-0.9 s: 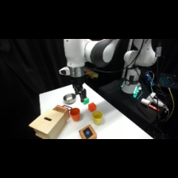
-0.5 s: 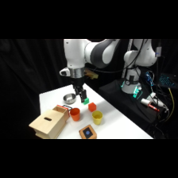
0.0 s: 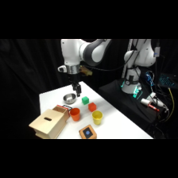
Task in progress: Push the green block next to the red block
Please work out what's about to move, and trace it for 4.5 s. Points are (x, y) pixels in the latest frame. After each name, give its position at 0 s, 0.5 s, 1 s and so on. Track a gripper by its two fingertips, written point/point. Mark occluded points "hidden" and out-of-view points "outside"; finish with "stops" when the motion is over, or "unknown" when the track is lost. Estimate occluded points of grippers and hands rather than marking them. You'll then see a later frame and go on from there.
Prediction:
green block: (85, 100) (85, 100) (85, 100) (85, 100) (85, 100) (85, 100) (85, 100) (88, 103) (90, 107) (90, 107)
red block: (92, 107) (92, 107) (92, 107) (92, 107) (92, 107) (92, 107) (92, 107) (93, 107) (95, 110) (95, 110)
gripper: (74, 90)/(78, 96) (74, 86)/(78, 91) (76, 85)/(80, 89) (77, 86)/(82, 90) (79, 89)/(83, 93) (79, 92)/(84, 96) (80, 93)/(84, 98) (81, 95)/(86, 100) (82, 98)/(88, 104) (82, 94)/(88, 99)

